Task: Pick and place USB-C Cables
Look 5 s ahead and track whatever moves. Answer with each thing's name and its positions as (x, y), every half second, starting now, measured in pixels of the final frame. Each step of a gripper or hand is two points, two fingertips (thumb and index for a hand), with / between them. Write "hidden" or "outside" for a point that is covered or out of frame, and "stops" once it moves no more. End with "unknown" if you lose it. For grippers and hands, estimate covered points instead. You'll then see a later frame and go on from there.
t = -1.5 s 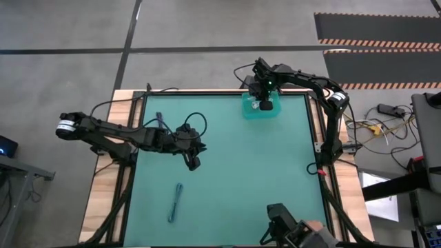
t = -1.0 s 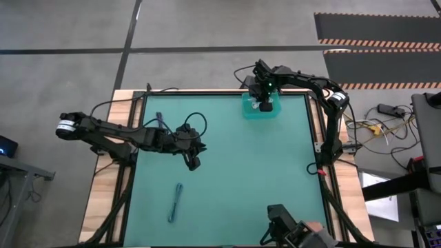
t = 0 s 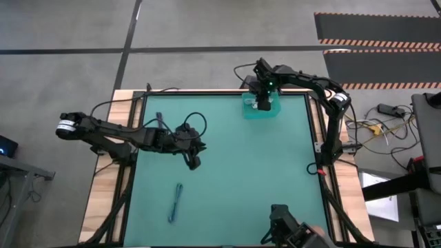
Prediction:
robot's left gripper: (205, 145)/(206, 147) (202, 139)/(203, 140) (195, 131)/(196, 133) (188, 124)/(189, 125) (175, 125)/(177, 126) (163, 125)/(164, 126) (160, 126)/(163, 127) (159, 124)/(165, 126) (159, 125)/(165, 126) (162, 125)/(164, 125) (163, 124)/(164, 124)
robot's right gripper: (254, 99)/(254, 96) (255, 99)/(255, 98) (241, 120)/(241, 119) (235, 139)/(235, 138) (241, 137)/(241, 135) (246, 135)/(246, 134) stops

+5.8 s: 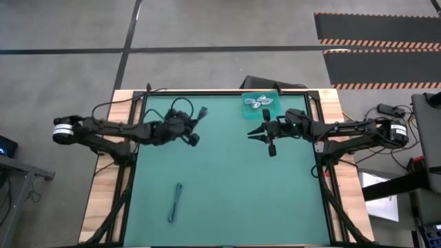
dark purple bundled cable: (197, 120) (214, 129) (223, 133) (224, 134) (225, 134) (225, 131) (227, 128) stops
robot's left gripper: (196, 121)/(197, 121) (214, 129)/(214, 130) (223, 133)/(224, 134) (225, 135)/(225, 135) (225, 133)/(225, 134) (225, 129)/(226, 130) stops
robot's right gripper: (248, 135)/(247, 133) (248, 135)/(248, 134) (241, 134)/(241, 133) (233, 131)/(233, 130) (232, 131)/(232, 122) (231, 130)/(230, 120) (231, 129)/(230, 119) (227, 127)/(227, 117) (225, 128)/(224, 118) (224, 124)/(224, 123) (224, 124)/(224, 124)

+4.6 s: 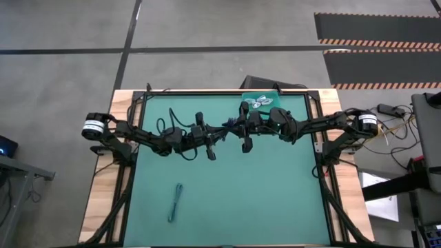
dark purple bundled cable: (227, 129) (228, 129) (229, 130) (238, 124) (251, 110) (259, 102) (264, 97) (265, 97) (263, 101) stops
human hand: outside outside outside outside outside outside (288, 245)/(291, 240) (285, 242)/(288, 233) (282, 242)/(285, 234) stops
robot's left gripper: (228, 129)/(228, 129) (227, 128)/(228, 131) (225, 131)/(228, 138) (217, 130)/(219, 138) (216, 130)/(218, 138) stops
robot's right gripper: (224, 123)/(224, 123) (224, 124)/(224, 124) (226, 125)/(226, 125) (232, 121)/(232, 121) (246, 113)/(246, 113) (252, 102)/(252, 102) (254, 96)/(254, 96) (255, 97)/(255, 97) (253, 103)/(253, 103) stops

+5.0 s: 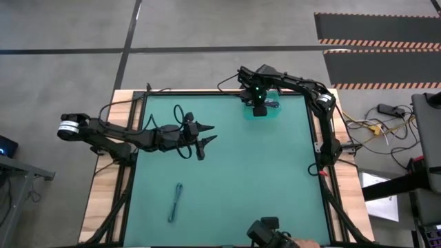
robot's left gripper: (214, 128)/(217, 135) (214, 128)/(217, 135) (214, 128)/(217, 135) (214, 128)/(217, 135) (214, 128)/(217, 135) (212, 132)/(214, 139) (203, 143)/(207, 147) (203, 151)/(206, 156) (202, 161)/(205, 166) (192, 181)/(196, 184) (182, 190)/(188, 194)
robot's right gripper: (254, 106)/(254, 106) (254, 108)/(254, 108) (253, 109)/(253, 109) (253, 109)/(253, 108) (252, 107)/(252, 104) (248, 109)/(248, 107) (241, 125)/(241, 123) (239, 130)/(239, 129) (248, 130)/(248, 129) stops

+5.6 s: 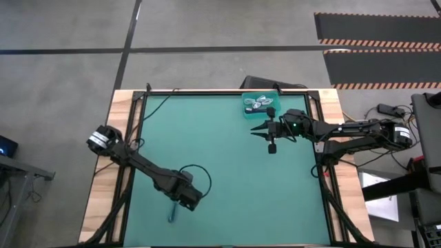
teal bundled cable: (175, 203) (175, 203) (175, 203) (174, 202) (176, 196) (189, 178) (211, 155) (233, 154) (234, 148) (234, 145) (234, 143)
robot's left gripper: (177, 197)/(183, 201) (175, 195)/(181, 199) (174, 195)/(180, 199) (176, 196)/(178, 197) (180, 193)/(180, 193) (190, 175)/(190, 175) (212, 150)/(212, 150) (234, 153)/(234, 154) (235, 147)/(235, 148) (236, 142)/(236, 143) (236, 141)/(237, 142)
robot's right gripper: (250, 131)/(250, 129) (250, 131)/(250, 129) (250, 131)/(250, 129) (250, 131)/(250, 129) (250, 131)/(250, 129) (250, 131)/(250, 129) (250, 132)/(250, 130) (251, 139)/(251, 137) (251, 140)/(251, 139) (252, 141)/(251, 137) (245, 144)/(244, 135)

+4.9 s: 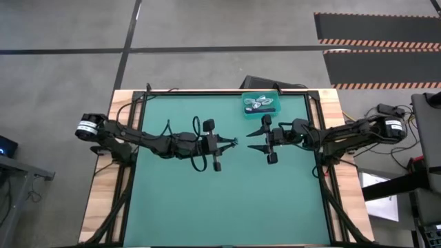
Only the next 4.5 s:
teal bundled cable: (234, 143) (234, 143) (234, 143) (234, 144) (234, 144) (234, 144) (237, 141) (242, 135) (249, 126) (258, 108)
robot's left gripper: (236, 141)/(237, 142) (236, 141)/(237, 142) (236, 141)/(236, 142) (236, 142)/(236, 143) (236, 141)/(236, 144) (235, 140)/(236, 148) (230, 139)/(231, 148) (226, 139)/(227, 147) stops
robot's right gripper: (249, 144)/(247, 135) (234, 148)/(232, 139) (232, 147)/(231, 142) (231, 145)/(231, 144) (231, 145)/(231, 145) (231, 144)/(231, 144) (230, 145)/(229, 145) (231, 142)/(231, 141) (247, 128)/(247, 128) (256, 110)/(256, 109)

